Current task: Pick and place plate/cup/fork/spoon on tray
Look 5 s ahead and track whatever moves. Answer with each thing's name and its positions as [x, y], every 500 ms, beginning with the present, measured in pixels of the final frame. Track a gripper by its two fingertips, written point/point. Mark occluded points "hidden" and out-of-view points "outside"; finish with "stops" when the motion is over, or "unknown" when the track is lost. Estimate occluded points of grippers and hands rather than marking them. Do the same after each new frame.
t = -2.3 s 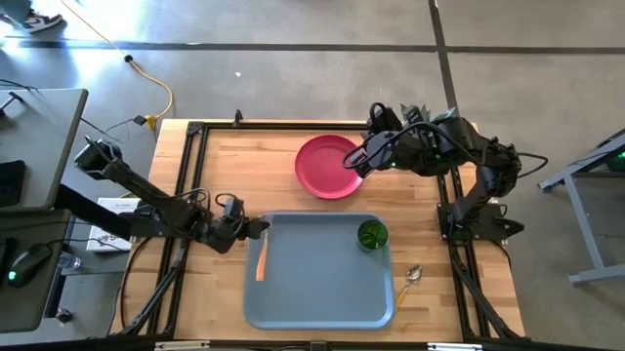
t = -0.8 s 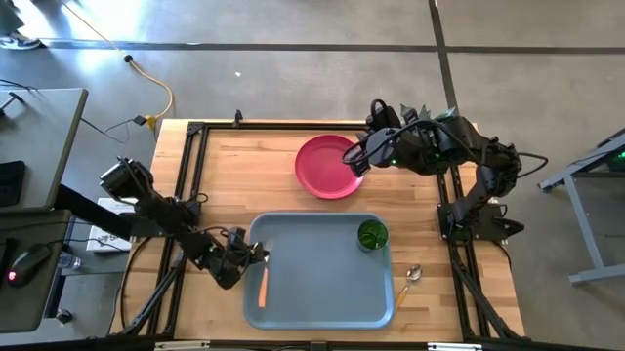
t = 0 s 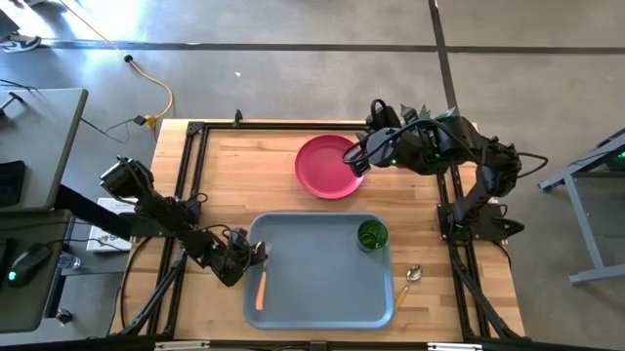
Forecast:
robot's left gripper: [266, 258]/[266, 258] [265, 259]/[267, 258] [265, 258]/[267, 258] [264, 257]/[266, 256] [264, 257]/[266, 256] [259, 254]/[261, 254] [262, 244]/[264, 244] [262, 214]/[263, 216] [253, 197]/[253, 200] [240, 189]/[240, 195] [243, 177]/[244, 186]
robot's right gripper: [357, 134]/[363, 129] [358, 134]/[364, 129] [358, 134]/[364, 130] [358, 136]/[364, 131] [358, 137]/[364, 132] [358, 137]/[364, 132] [356, 141]/[362, 136] [353, 168]/[359, 165] [340, 202]/[347, 199] [323, 200]/[329, 197] [332, 209]/[339, 207]

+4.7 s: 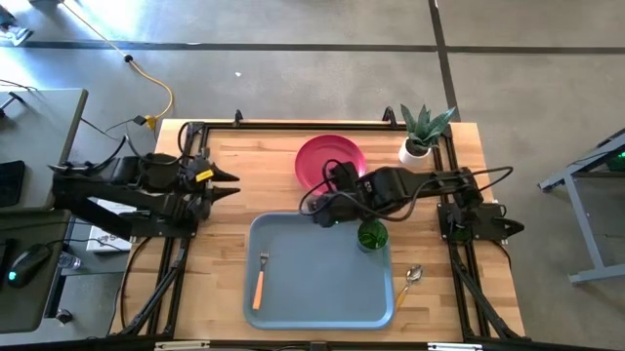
robot's left gripper: [240, 181]/[241, 190] [245, 176]/[247, 186] [248, 178]/[249, 187] [248, 178]/[250, 187] [250, 175]/[252, 185] stops
robot's right gripper: [326, 198]/[333, 196] [336, 229]/[342, 227] [357, 266]/[364, 264] [372, 277]/[379, 277] [387, 273]/[389, 273] [418, 267]/[420, 267] [421, 271]/[423, 270] [416, 278]/[418, 275] [421, 282]/[420, 275] [410, 296]/[407, 289] [406, 298]/[403, 292]

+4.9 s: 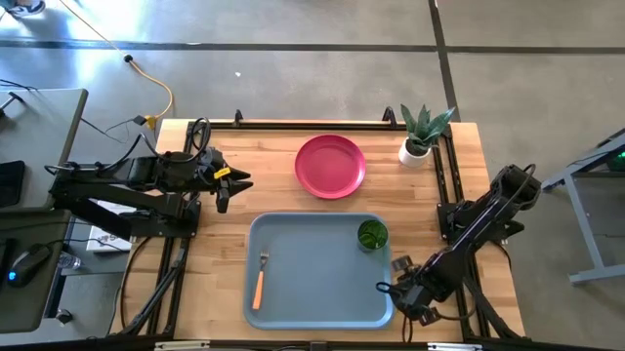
spoon with yellow-orange handle: [407, 287] [407, 287] [407, 287] hidden hidden hidden hidden [369, 266] [333, 244] [319, 245] [319, 256]
robot's right gripper: [405, 300]/[402, 293] [406, 299]/[401, 293] [404, 297]/[400, 292] [403, 295]/[401, 293] [404, 294]/[403, 293] [417, 300]/[416, 299] [404, 294]/[404, 293] [368, 263]/[367, 262] [328, 235]/[327, 234] [320, 246]/[318, 246] [322, 259]/[320, 259]

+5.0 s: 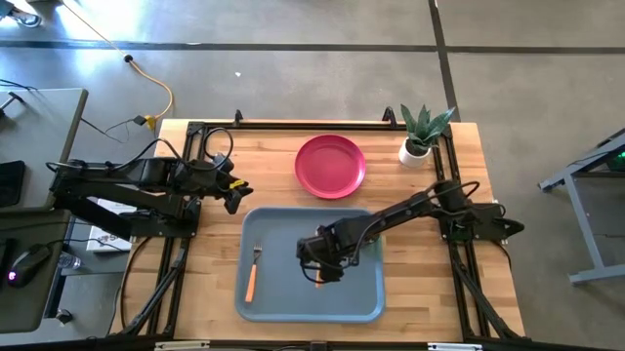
robot's right gripper: [322, 259]/[320, 259] [322, 262]/[321, 262] [324, 264]/[320, 263] [324, 265]/[319, 264] [320, 261]/[316, 259] [292, 248]/[290, 243] [285, 257]/[288, 253] [306, 270]/[311, 269] [321, 277]/[326, 277] [327, 280]/[333, 279] [319, 283]/[328, 282]

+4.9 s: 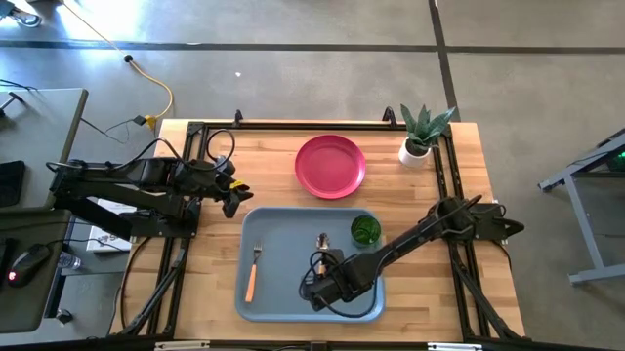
spoon with yellow-orange handle: [321, 264] [321, 265] [321, 265] [321, 265] [322, 265] [321, 263] [308, 256] [289, 247] [278, 246] [273, 260] [269, 273]
robot's left gripper: [249, 189]/[253, 195] [248, 188]/[252, 194] [248, 188]/[252, 195] [248, 188]/[252, 195] [248, 188]/[252, 195] [248, 188]/[252, 195] [249, 187]/[252, 194] [249, 186]/[251, 194] [241, 175]/[244, 185] [236, 173]/[239, 182] [235, 173]/[238, 182]
robot's right gripper: [319, 284]/[329, 283] [311, 272]/[321, 271] [312, 274]/[322, 274] [316, 271]/[326, 271] [320, 270]/[327, 270] [321, 268]/[323, 268] [306, 262]/[307, 262] [287, 251]/[288, 251] [277, 241]/[277, 241] [265, 250]/[265, 250] [268, 264]/[268, 264]

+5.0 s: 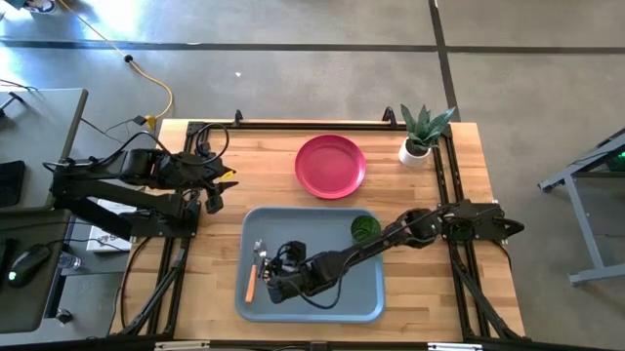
robot's right gripper: [268, 264]/[268, 264] [269, 275]/[269, 275] [272, 285]/[272, 285] [265, 264]/[265, 264] [265, 261]/[265, 261] [265, 259]/[265, 259] [263, 257]/[263, 257] [264, 253]/[264, 253] [265, 247]/[265, 247] [269, 247]/[269, 247] [270, 246]/[270, 246]

